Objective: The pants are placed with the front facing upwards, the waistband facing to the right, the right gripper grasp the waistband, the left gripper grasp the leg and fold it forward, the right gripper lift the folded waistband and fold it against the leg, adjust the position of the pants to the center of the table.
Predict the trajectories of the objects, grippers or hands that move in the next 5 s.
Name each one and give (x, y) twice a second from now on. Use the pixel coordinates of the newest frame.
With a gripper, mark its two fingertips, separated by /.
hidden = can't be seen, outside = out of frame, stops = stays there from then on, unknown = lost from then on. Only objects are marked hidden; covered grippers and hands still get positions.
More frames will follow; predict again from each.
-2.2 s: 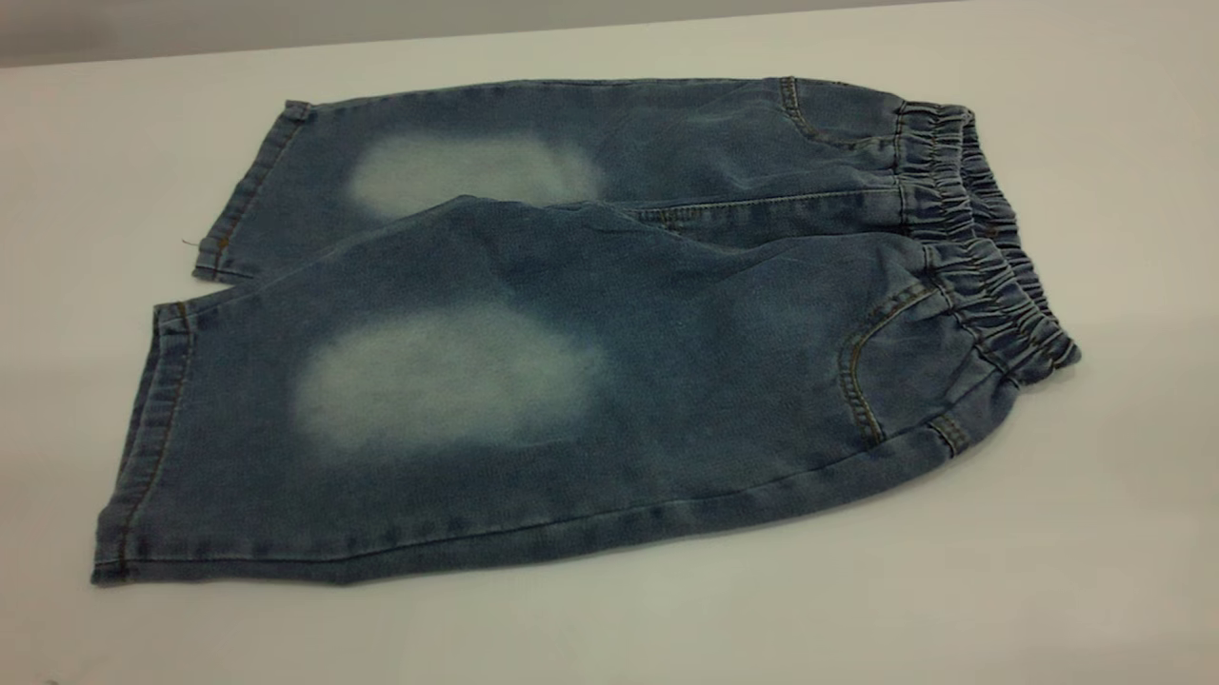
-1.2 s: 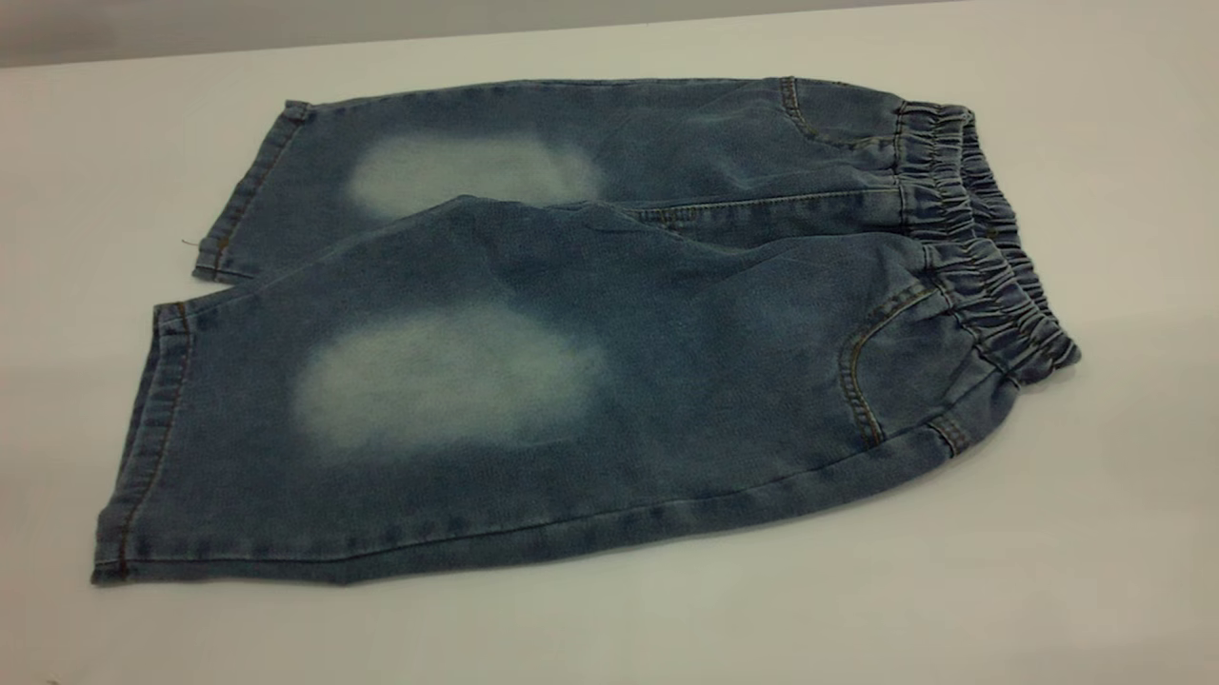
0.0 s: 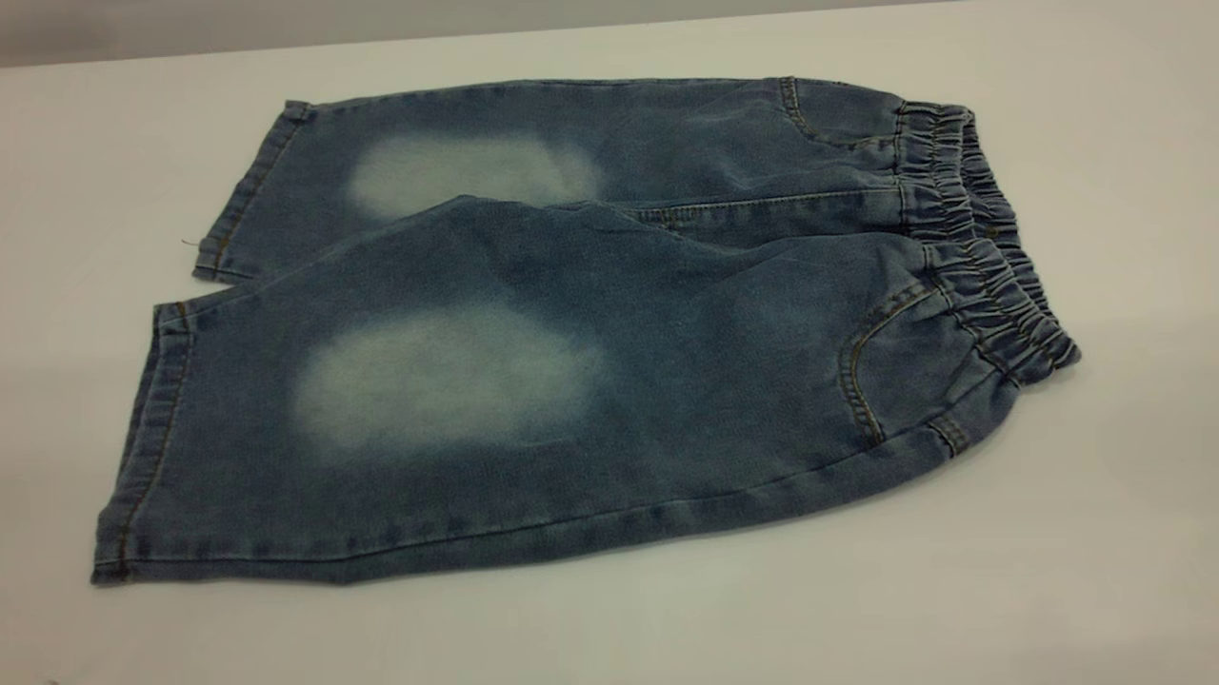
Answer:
robot's left gripper: outside outside outside outside (67, 230)/(132, 264) (112, 283)/(172, 318) (160, 295)/(211, 340) (158, 303)/(209, 347) (163, 303)/(216, 344) (161, 309)/(214, 351) (158, 319)/(210, 361)
robot's right gripper: outside outside outside (1203, 164)/outside (1134, 321)/outside (1078, 363)/(1170, 380) (968, 355)/(1043, 384) (991, 364)/(1066, 390) (981, 381)/(1052, 404) (944, 391)/(1010, 417) (931, 348)/(995, 375)

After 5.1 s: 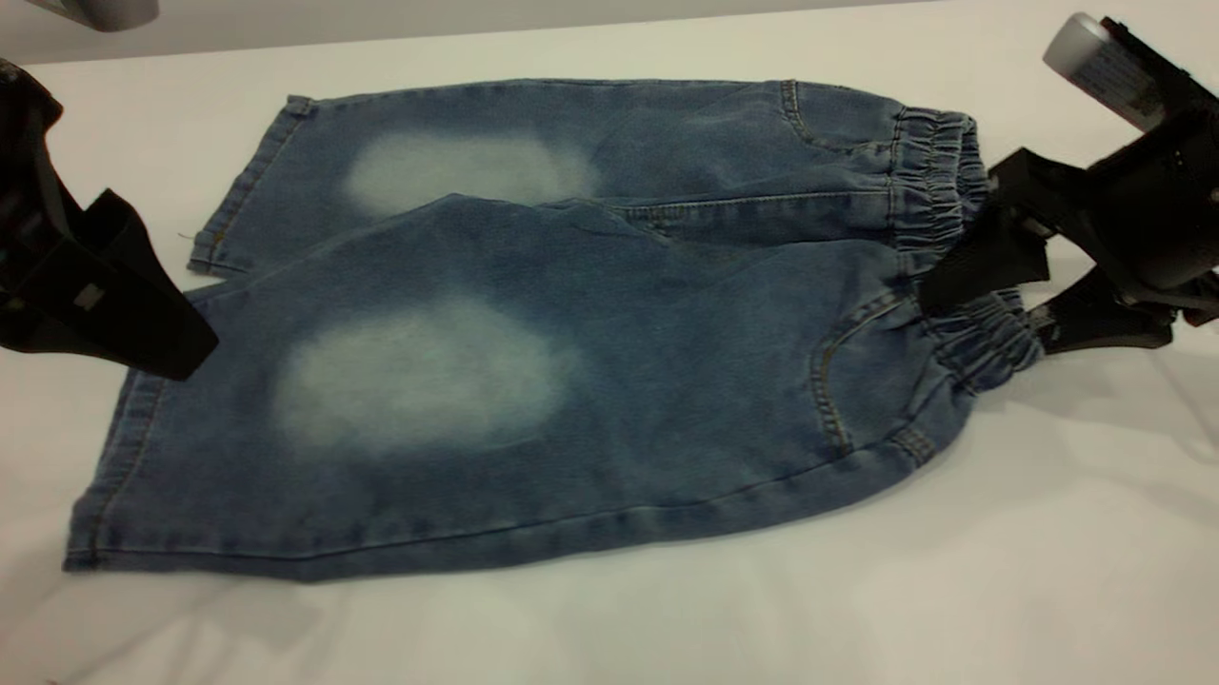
robot's left gripper: (158, 319)/(210, 361) (155, 329)/(206, 372) (123, 372)/(169, 421) (22, 459)/(52, 531) (89, 479)/(107, 553) (97, 526)/(103, 603) (129, 513)/(135, 588) (137, 540)/(138, 614) (146, 572)/(147, 595) (149, 581)/(150, 601) (102, 590)/(100, 640)
robot's right gripper: (917, 343)/(978, 375) (921, 385)/(983, 415) (928, 395)/(974, 417) (930, 393)/(971, 412) (921, 378)/(960, 399) stops

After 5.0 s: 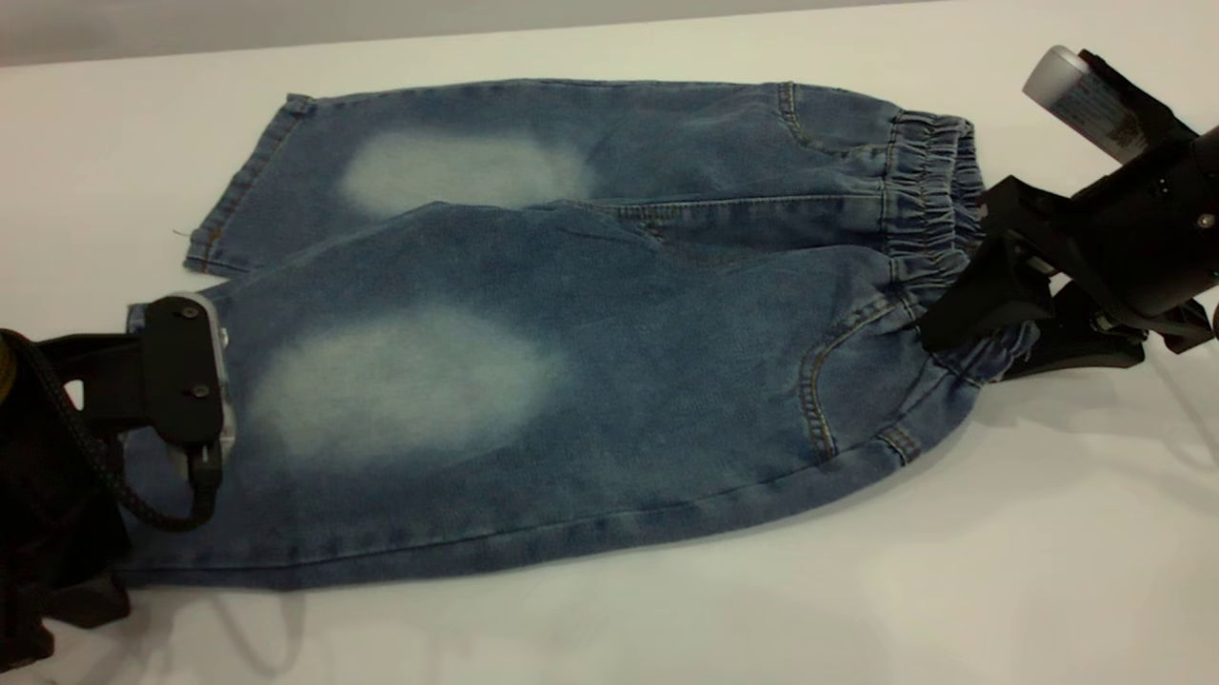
blue denim pants: (531, 325) (531, 326) (530, 327) (530, 327) (530, 327) (530, 328) (531, 327) (538, 314) (552, 299) (560, 314) (582, 295)
robot's left gripper: (102, 590)/(100, 640) (95, 538)/(93, 600) (92, 515)/(87, 578) (72, 523)/(68, 584) (89, 547)/(85, 608) (90, 569)/(86, 620) (100, 585)/(99, 599) (118, 475)/(119, 483) (74, 375)/(76, 383) (62, 296)/(65, 304) (171, 239)/(173, 248)
robot's right gripper: (913, 376)/(951, 396) (913, 376)/(952, 396) (916, 376)/(954, 397) (915, 376)/(954, 397) (914, 376)/(952, 396) (914, 376)/(952, 396) (912, 375)/(950, 396) (925, 382)/(937, 389) (937, 372)/(940, 376) (969, 360)/(972, 363) (983, 329)/(986, 333)

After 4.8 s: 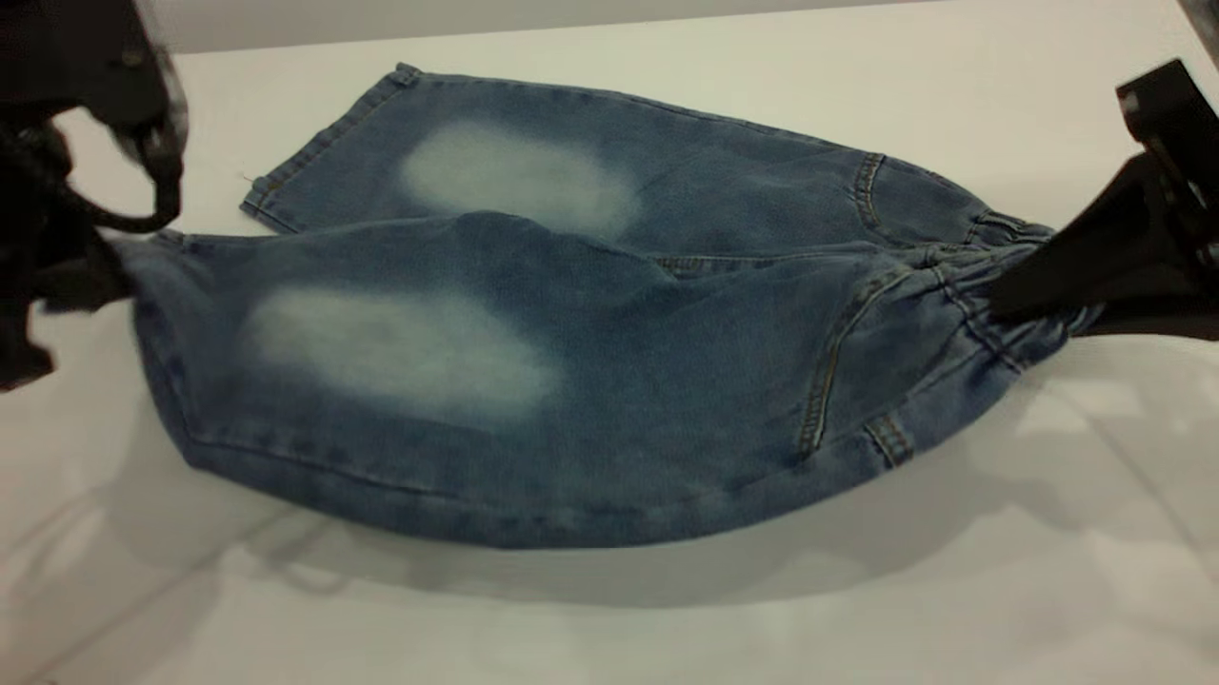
blue denim pants: (566, 323) (608, 237) (638, 152) (657, 152) (652, 152) (651, 152) (651, 152) (677, 172) stops
robot's left gripper: (109, 305)/(112, 315) (171, 53)/(175, 62) (261, 27)/(265, 35) (322, 6)/(326, 13) (311, 27)/(315, 34) outside outside outside outside outside/(355, 3) outside/(415, 13)
robot's right gripper: (988, 357)/(992, 361) (969, 236)/(973, 241) (1006, 177)/(1010, 182) (1013, 190)/(1016, 195) (1011, 181)/(1015, 185) (1013, 182)/(1018, 187) (1012, 177)/(1022, 188) (998, 128)/(1023, 157) (992, 127)/(1019, 158) (976, 172)/(1031, 225) (933, 270)/(983, 338)

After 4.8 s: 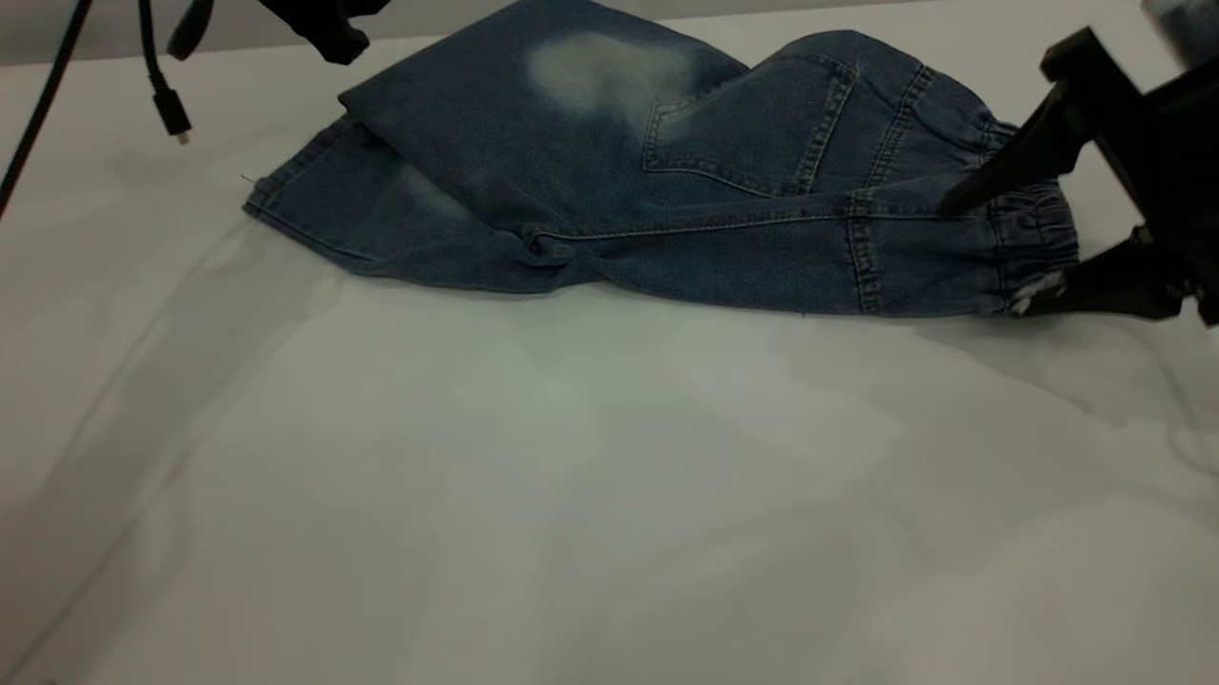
robot's left gripper: outside/(406, 12) outside/(426, 14) outside/(427, 12) outside/(427, 12) outside/(428, 11) outside/(428, 11) outside/(428, 11) outside/(431, 14) (524, 77)/(545, 113) (552, 134)/(571, 169) (563, 166)/(582, 200)
robot's right gripper: (936, 249)/(986, 316) (962, 278)/(1012, 346) (963, 283)/(1014, 351) (932, 258)/(992, 346) (951, 262)/(1014, 356) (929, 277)/(982, 371) (986, 249)/(1029, 340) (997, 262)/(1036, 335) (992, 261)/(1029, 330) (998, 284)/(1002, 291) (1000, 228)/(1001, 234)

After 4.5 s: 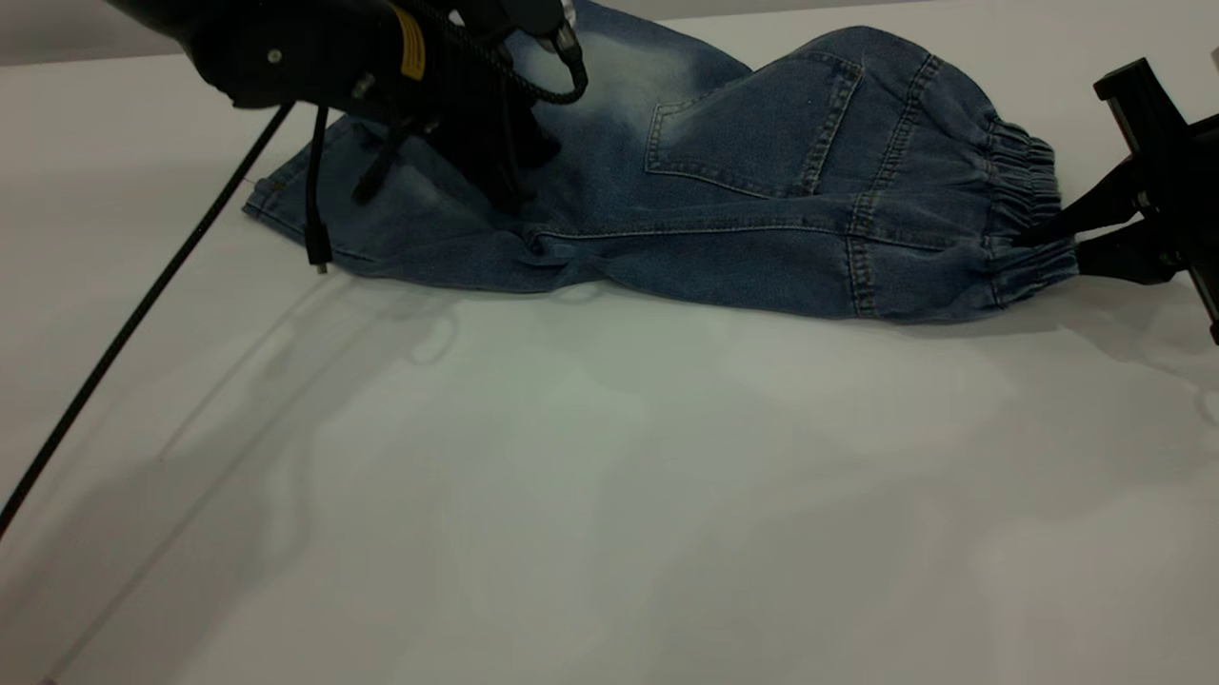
blue denim pants: (680, 175) (674, 168) (667, 160) (661, 153) (683, 179) (706, 207) (716, 219) (699, 213) (683, 207) (666, 207) (621, 221)
robot's left gripper: (553, 131)/(571, 167) (562, 166)/(582, 200) (623, 181)/(642, 217) (728, 222)/(746, 261) (830, 282)/(849, 324) (843, 217)/(862, 255) (708, 188)/(726, 222) (690, 188)/(708, 221) (683, 181)/(702, 214) (575, 34)/(598, 65) outside
robot's right gripper: (999, 284)/(1003, 292) (998, 233)/(1000, 238) (1001, 67)/(1001, 74) (1011, 14)/(1010, 21) outside outside outside outside outside outside outside

